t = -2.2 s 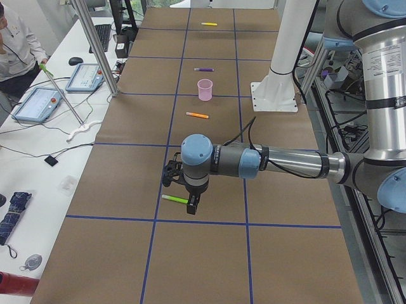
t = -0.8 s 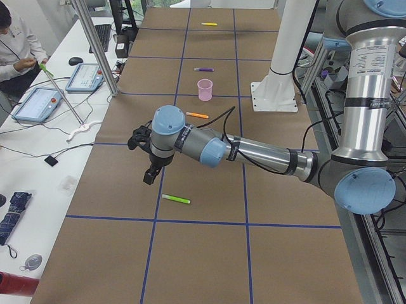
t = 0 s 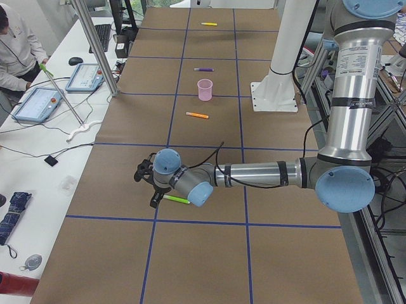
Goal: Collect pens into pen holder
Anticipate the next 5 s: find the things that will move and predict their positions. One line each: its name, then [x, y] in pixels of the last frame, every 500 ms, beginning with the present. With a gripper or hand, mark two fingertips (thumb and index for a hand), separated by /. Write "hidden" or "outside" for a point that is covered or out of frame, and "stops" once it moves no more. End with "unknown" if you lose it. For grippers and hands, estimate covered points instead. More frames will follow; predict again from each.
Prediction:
hand on the right: [42, 62]/[44, 65] [36, 62]/[37, 66] [30, 62]/[30, 68] [25, 61]/[23, 69] outside outside outside outside outside outside outside
robot's left gripper: [157, 203]/[167, 185] [165, 204]/[173, 187] [168, 201]/[173, 191] [164, 200]/[169, 191] [165, 199]/[168, 193] [166, 200]/[169, 195] [166, 197]/[168, 194] [157, 164]/[159, 161] [154, 117]/[156, 115] [172, 79]/[175, 77] [190, 64]/[193, 62]

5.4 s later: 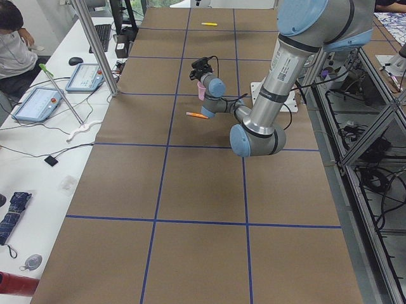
hand on the right: [28, 42]/[31, 46] [31, 44]/[36, 47] [34, 46]/[41, 47] stops
robot's left gripper: [194, 68]/[196, 67] [195, 71]/[202, 67] [189, 72]/[202, 65] [178, 75]/[191, 67] [156, 103]/[169, 92] [138, 134]/[152, 121] [140, 154]/[154, 139] [144, 156]/[158, 141] stops
robot's right gripper: [197, 8]/[196, 3] [197, 8]/[195, 3] [195, 7]/[194, 2] [193, 7]/[193, 3] [192, 13]/[193, 9] [192, 30]/[194, 26] [196, 50]/[197, 44] [196, 63]/[197, 56] [197, 70]/[197, 64] [199, 73]/[199, 68] [199, 72]/[200, 70]

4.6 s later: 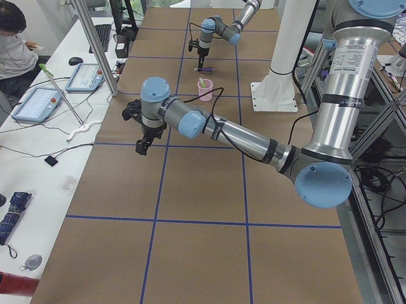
purple pen: [204, 70] [204, 70] [204, 70] [199, 65] [190, 58] [192, 63] [195, 69] [197, 76] [200, 82] [203, 88] hidden
robot's left gripper: [144, 154]/[158, 139] [144, 153]/[158, 138] [144, 153]/[158, 139] [144, 153]/[158, 138] [144, 150]/[158, 136] [144, 150]/[158, 136] [145, 151]/[159, 136] [145, 151]/[159, 137] [146, 150]/[160, 136] [155, 141]/[168, 127] [172, 126]/[180, 113]
robot's right gripper: [199, 73]/[199, 68] [199, 72]/[200, 70] [200, 72]/[200, 70] [196, 69]/[197, 68] [185, 60]/[186, 58] [186, 61]/[187, 60] [190, 68]/[191, 67] [193, 75]/[194, 73] [195, 75]/[197, 70] [184, 68]/[188, 62] [176, 52]/[179, 46]

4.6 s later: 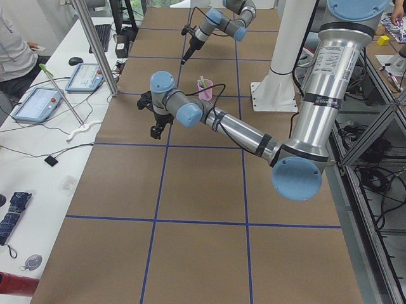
hand on the right: [34, 46]/[40, 47] [35, 43]/[41, 45] [37, 40]/[42, 43] [31, 33]/[34, 35] [20, 23]/[20, 22] [8, 14]/[6, 8] [6, 13]/[4, 7] [9, 15]/[6, 10] [12, 18]/[10, 13] [16, 21]/[14, 17] [28, 39]/[28, 38]
robot's left gripper: [159, 138]/[171, 124] [176, 124]/[183, 111] [186, 119]/[191, 108] [190, 118]/[195, 108] [191, 117]/[194, 111] [192, 117]/[194, 112] [192, 115]/[193, 114] [189, 102]/[190, 100] [186, 76]/[187, 74] [193, 69]/[195, 67] [198, 71]/[200, 69]
robot's right gripper: [182, 65]/[186, 59] [175, 47]/[178, 41] [177, 31]/[177, 25] [179, 24]/[178, 19] stops

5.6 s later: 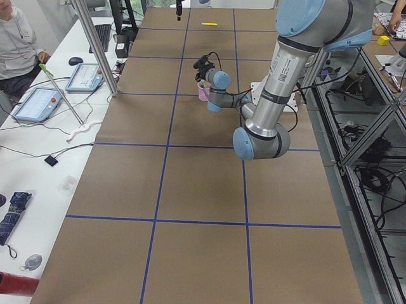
robot's left gripper: [199, 71]/[201, 69] [199, 71]/[201, 69] [198, 71]/[201, 69] [197, 71]/[200, 68] [185, 81]/[191, 76] [167, 100]/[178, 88] [153, 103]/[165, 90] stops
robot's right gripper: [179, 22]/[178, 17] [179, 22]/[178, 17] [178, 22]/[177, 17] [178, 21]/[177, 16] [180, 15]/[179, 10] [191, 10]/[189, 5] [197, 13]/[197, 8] [201, 16]/[202, 12] [202, 22]/[204, 18] [204, 25]/[205, 22] [205, 26]/[206, 23]

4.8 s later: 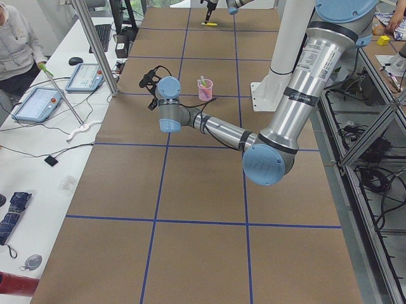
yellow pen: [209, 24] [209, 24] [209, 24] [209, 24] [208, 23] [200, 19] [191, 14] [182, 10] [180, 13] [180, 22] [180, 32]
hand on the right: [39, 65]/[43, 68] [42, 63]/[45, 64] [44, 61]/[48, 61] [41, 64]/[45, 65] [38, 67]/[41, 69] [39, 65]/[43, 67] [41, 63]/[45, 65] [42, 62]/[46, 62] [41, 62]/[46, 62] [39, 66]/[42, 68] [35, 72]/[37, 76]
robot's left gripper: [153, 105]/[165, 92] [153, 105]/[165, 92] [153, 105]/[165, 92] [153, 105]/[165, 91] [153, 104]/[165, 91] [153, 105]/[165, 92] [154, 106]/[165, 93] [153, 108]/[164, 95] [146, 116]/[157, 103] [126, 140]/[141, 129] [118, 168]/[138, 157]
robot's right gripper: [205, 26]/[206, 23] [206, 27]/[206, 24] [206, 26]/[206, 25] [206, 27]/[206, 25] [205, 26]/[205, 25] [194, 20]/[194, 19] [184, 9]/[183, 8] [177, 9]/[176, 8] [176, 13]/[176, 13] [177, 20]/[176, 20] [179, 37]/[178, 36]

